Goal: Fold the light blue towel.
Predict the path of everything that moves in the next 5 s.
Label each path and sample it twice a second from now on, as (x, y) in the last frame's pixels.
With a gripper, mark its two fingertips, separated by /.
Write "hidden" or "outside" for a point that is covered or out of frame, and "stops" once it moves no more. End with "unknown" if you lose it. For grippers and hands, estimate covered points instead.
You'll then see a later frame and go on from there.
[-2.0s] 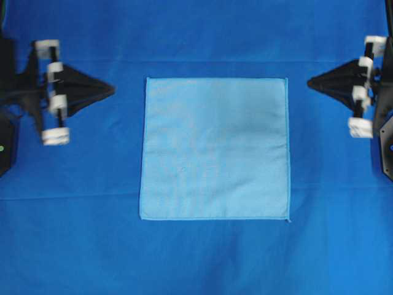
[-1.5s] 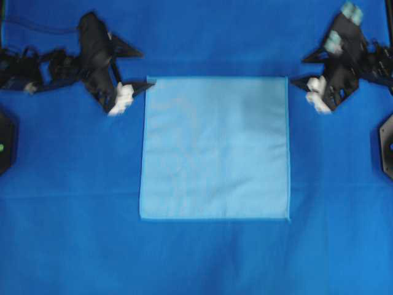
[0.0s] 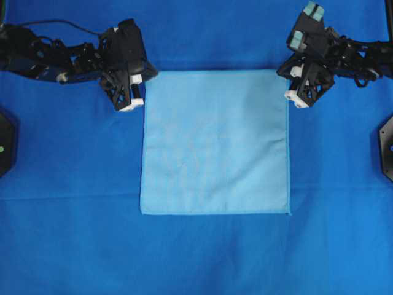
light blue towel: (216, 143) (216, 151) (216, 163) (216, 175) (216, 177) (216, 178) (216, 179) (216, 179) (217, 177) (216, 176) (214, 154)
robot's left gripper: (154, 71)/(155, 75) (154, 71)/(155, 76) (149, 145)/(148, 150) (146, 194)/(145, 199) (148, 205)/(146, 210) (153, 189)/(144, 226) (158, 144)/(154, 176) (154, 127)/(153, 157) (156, 138)/(155, 156) (149, 148)/(148, 154) (143, 130)/(143, 137)
robot's right gripper: (280, 76)/(285, 67) (282, 77)/(287, 68) (282, 135)/(286, 125) (287, 190)/(289, 179) (286, 206)/(288, 195) (282, 223)/(286, 188) (279, 165)/(289, 135) (280, 154)/(291, 125) (275, 154)/(285, 129) (281, 149)/(285, 138) (292, 131)/(296, 120)

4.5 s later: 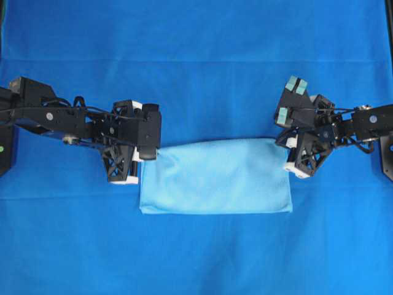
light blue towel: (216, 177) (214, 156) (214, 129) (223, 135) (242, 129) (255, 127) (292, 133) (283, 139) (246, 140) (240, 139) (234, 142)
robot's left gripper: (149, 148)/(148, 154) (144, 131)/(143, 137) (141, 117)/(141, 124) (165, 153)/(164, 160) (228, 189)/(227, 197) (252, 193)/(251, 201) (299, 204)/(298, 212) (282, 200)/(281, 207) (220, 199)/(220, 205) (218, 199)/(218, 206) (208, 193)/(206, 234)
robot's right gripper: (281, 149)/(285, 138) (291, 132)/(296, 121) (299, 121)/(304, 108) (293, 87)/(299, 75) (257, 46)/(264, 34) (245, 40)/(251, 28) (288, 49)/(295, 37) (270, 60)/(276, 48) (223, 61)/(228, 50) (216, 62)/(220, 50) (214, 69)/(228, 37)

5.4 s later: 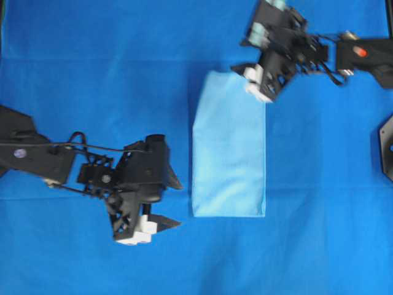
light blue towel: (229, 144) (229, 144) (229, 144) (229, 144) (229, 144) (229, 143) (230, 139) (228, 122) (228, 115) (228, 135) (228, 145)
robot's left gripper: (183, 185)/(180, 228) (165, 147)/(158, 193) (154, 115)/(151, 159) (164, 90)/(168, 131) (191, 61)/(203, 94) (195, 57)/(208, 85) (199, 74)/(201, 79) (201, 50)/(202, 55) (201, 43)/(203, 49) (201, 90)/(201, 96) (191, 148)/(191, 154)
robot's right gripper: (227, 75)/(242, 39) (272, 101)/(285, 62) (289, 120)/(298, 83) (285, 96)/(300, 63) (255, 85)/(270, 55) (249, 87)/(264, 58) (256, 79)/(261, 70) (259, 65)/(265, 55) (260, 53)/(266, 42) (266, 89)/(272, 77) (266, 141)/(271, 129)

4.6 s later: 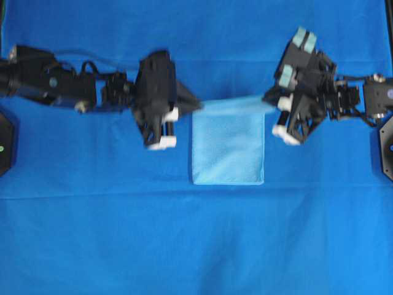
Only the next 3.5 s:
light blue towel: (228, 140) (228, 146) stops
robot's left gripper: (199, 104)/(199, 110) (192, 152)/(191, 158) (196, 169)/(195, 174) (197, 166)/(196, 178) (195, 149)/(190, 186) (152, 131)/(145, 173) (88, 114)/(81, 156) (66, 113)/(61, 151)
robot's right gripper: (266, 102)/(272, 90) (265, 146)/(270, 134) (262, 159)/(266, 148) (254, 176)/(265, 144) (260, 183)/(268, 147) (306, 157)/(312, 117) (342, 142)/(346, 102) (341, 145)/(344, 107)

